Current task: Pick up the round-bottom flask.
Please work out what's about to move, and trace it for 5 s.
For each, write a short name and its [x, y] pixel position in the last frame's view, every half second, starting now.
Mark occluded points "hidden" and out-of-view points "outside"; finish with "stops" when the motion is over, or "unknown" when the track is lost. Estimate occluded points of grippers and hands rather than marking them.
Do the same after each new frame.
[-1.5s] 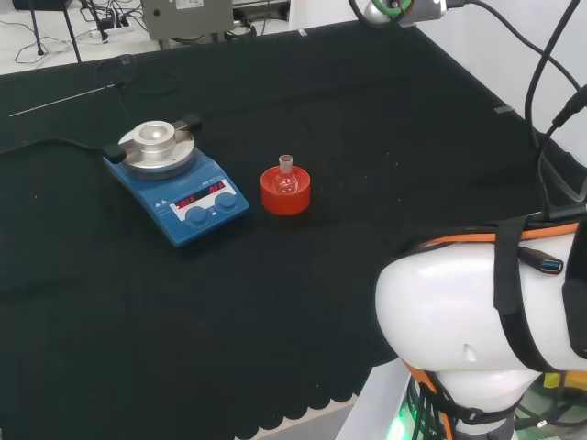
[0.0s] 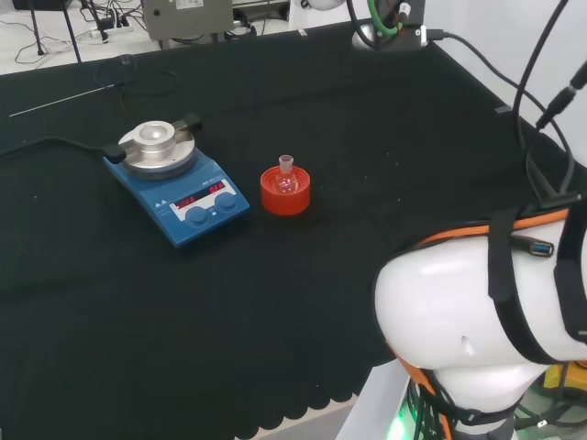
robot's hand: outside [305, 16] [300, 79] [308, 78] [298, 89] [299, 147] [291, 159] [287, 166] [287, 152] [287, 158] [287, 159]

